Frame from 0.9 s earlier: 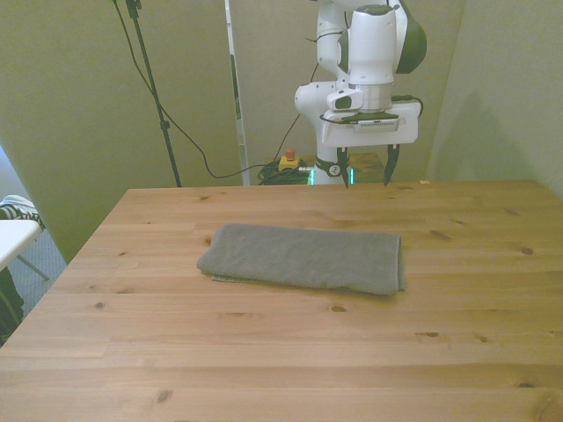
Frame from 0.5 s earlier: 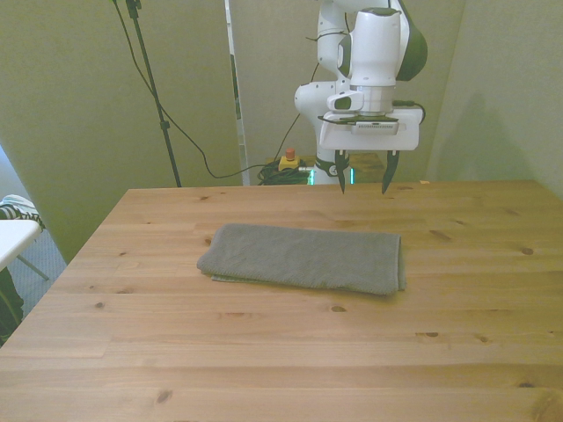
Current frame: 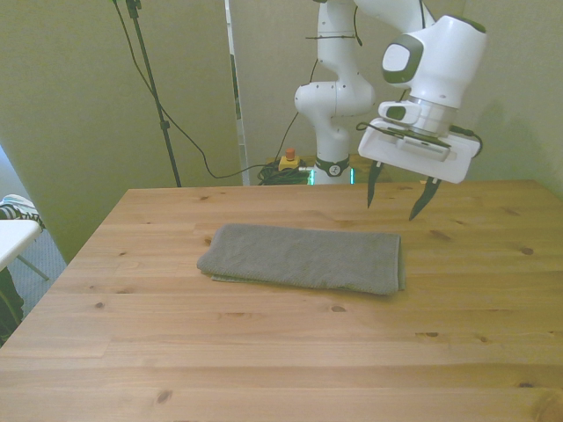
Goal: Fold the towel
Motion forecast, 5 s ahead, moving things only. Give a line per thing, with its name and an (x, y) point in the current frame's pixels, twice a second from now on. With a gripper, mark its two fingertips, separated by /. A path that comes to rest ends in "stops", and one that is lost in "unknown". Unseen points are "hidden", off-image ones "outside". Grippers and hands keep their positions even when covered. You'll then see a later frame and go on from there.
gray towel: (304, 258) (304, 258) (304, 258) (304, 258) (304, 258) (303, 258) (300, 258) (298, 258) (293, 256) (281, 246) (272, 243)
gripper: (370, 205)/(409, 216) (374, 236)/(412, 253) (389, 251)/(427, 266) (383, 255)/(421, 270) (366, 251)/(402, 267) (354, 247)/(389, 263) (355, 251)/(384, 265) (361, 256)/(372, 261) (360, 251)/(360, 252) (343, 216)/(344, 216) (309, 197)/(310, 197)

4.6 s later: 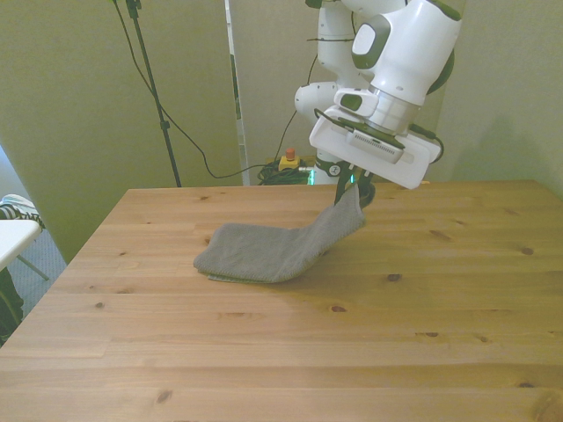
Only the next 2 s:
gray towel: (279, 244) (270, 242) (261, 240) (248, 237) (241, 243)
gripper: (339, 210)/(339, 210) (302, 198)/(302, 198) (266, 199)/(266, 199) (238, 201)/(238, 201) (227, 203)/(234, 206)

